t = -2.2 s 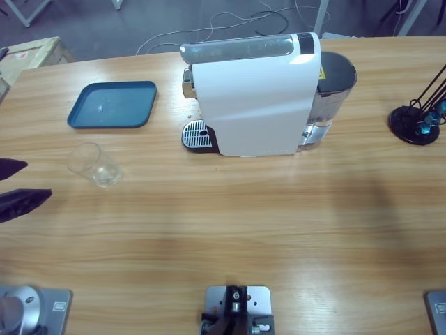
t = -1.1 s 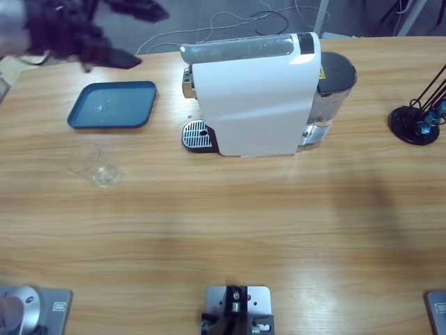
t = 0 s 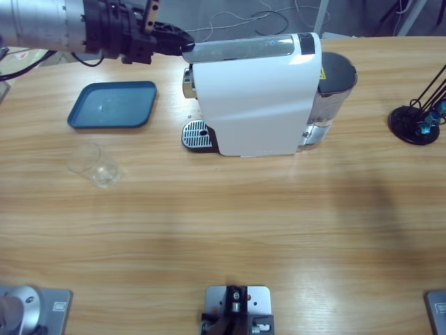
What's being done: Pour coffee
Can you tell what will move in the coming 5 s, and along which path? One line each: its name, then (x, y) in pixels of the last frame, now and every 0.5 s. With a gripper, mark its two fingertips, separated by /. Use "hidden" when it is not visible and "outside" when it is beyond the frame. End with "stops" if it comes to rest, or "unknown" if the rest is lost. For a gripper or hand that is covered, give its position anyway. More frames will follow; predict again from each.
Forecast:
silver coffee machine lever: (238, 48) (266, 21) (288, 20) stops
left gripper: (194, 40)/(193, 47) outside (111, 69)/(135, 87) (62, 90)/(113, 125) (61, 92)/(112, 125) (61, 94)/(111, 125) (62, 97)/(112, 127) (61, 100)/(111, 129) (57, 102)/(106, 131) (52, 104)/(102, 133) (50, 106)/(100, 134)

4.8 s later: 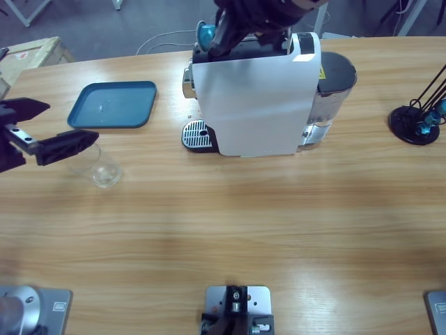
silver coffee machine lever: (288, 20) (288, 20) (288, 20) (283, 20) (278, 20) (260, 20) (238, 32) (235, 42) (236, 45) (237, 48) (237, 49)
blue coffee capsule: (208, 37) (213, 47) hidden hidden hidden hidden hidden hidden hidden hidden hidden
left gripper: (50, 105)/(100, 134) (51, 107)/(100, 135) (52, 108)/(100, 136) (50, 106)/(98, 134) (49, 103)/(97, 132) (47, 98)/(94, 128) (45, 96)/(92, 126) (46, 100)/(92, 126) (49, 116)/(94, 132) (53, 132)/(96, 137) (53, 143)/(97, 142)
right gripper: (212, 36)/(210, 56) (217, 45)/(215, 64) (211, 47)/(210, 58) outside outside outside (208, 18)/(209, 26) (225, 36)/(221, 46) (280, 50)/(261, 66) (336, 64)/(300, 86) (372, 76)/(327, 102)

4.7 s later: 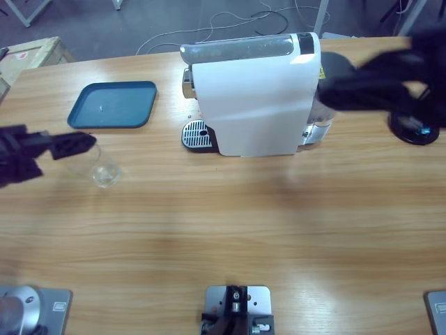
clear glass cup: (95, 165) (97, 168) (99, 170) (101, 172) (102, 172) (105, 171) (112, 167) (140, 146) (169, 126) (189, 119) (190, 122)
left gripper: (54, 138)/(97, 140) (53, 146)/(97, 144) (51, 154)/(98, 149) (55, 161)/(102, 155) (78, 169)/(122, 168) (92, 165)/(125, 168) (102, 160)/(133, 170) (134, 132)/(159, 159) (166, 112)/(184, 141) (186, 106)/(203, 131) (187, 110)/(204, 135)
right gripper: (358, 70)/(316, 94) (381, 80)/(335, 108) (404, 90)/(353, 122) (421, 99)/(367, 134) (417, 101)/(363, 135) (417, 101)/(363, 135) (417, 103)/(363, 137) outside outside outside outside

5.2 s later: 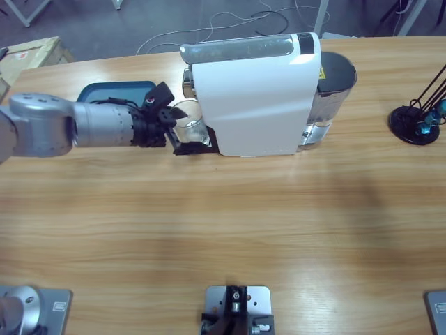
left gripper: (188, 116)/(208, 147) (113, 98)/(147, 121) (72, 147)/(107, 170) (82, 138)/(117, 164) (88, 134)/(123, 161) (90, 134)/(125, 161) (92, 135)/(126, 161) stops
right gripper: outside outside outside (298, 1)/(299, 5) (302, 8)/(303, 12) (302, 24)/(304, 28) (302, 27)/(304, 31) (307, 21)/(308, 26) (300, 20)/(301, 24) (287, 23)/(289, 28) (287, 20)/(288, 25)

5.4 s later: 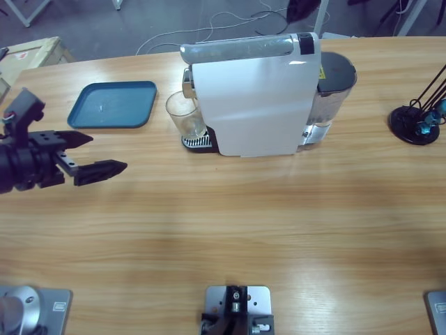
left gripper: (93, 138)/(128, 165) (95, 143)/(127, 172) (97, 148)/(127, 180) (98, 152)/(127, 187) (92, 147)/(119, 181) (84, 128)/(110, 157) (87, 121)/(112, 151) (93, 115)/(118, 146) (98, 96)/(128, 122) (130, 92)/(154, 119) (165, 90)/(180, 119)
right gripper: (286, 18)/(288, 23) (331, 48)/(317, 64) (376, 77)/(345, 105) (420, 107)/(374, 147) (423, 114)/(375, 154) (422, 116)/(374, 156) (420, 118)/(372, 156) (420, 122)/(373, 160) (417, 131)/(373, 168) (411, 132)/(369, 168) (405, 131)/(364, 168)

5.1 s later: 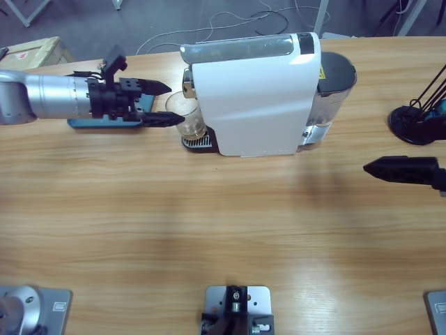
clear glass cup: (186, 115) (186, 115) (186, 115) (186, 114) (153, 103) (133, 98) (118, 96) (107, 94) stops
left gripper: (171, 90)/(185, 119) (177, 88)/(191, 117) (181, 90)/(197, 119) (183, 94)/(196, 119) (148, 84)/(163, 105) (120, 81)/(141, 96) (95, 80)/(124, 90) (77, 88)/(111, 99) (82, 131)/(112, 163) (65, 153)/(88, 194) (55, 167)/(73, 212)
right gripper: (403, 131)/(363, 167) (403, 130)/(360, 166) (403, 129)/(358, 165) (402, 129)/(356, 164) (404, 125)/(357, 161) (407, 124)/(360, 161) (409, 124)/(363, 161) (419, 125)/(375, 162) (445, 131)/(415, 170) (445, 132)/(421, 170) (445, 132)/(424, 170)

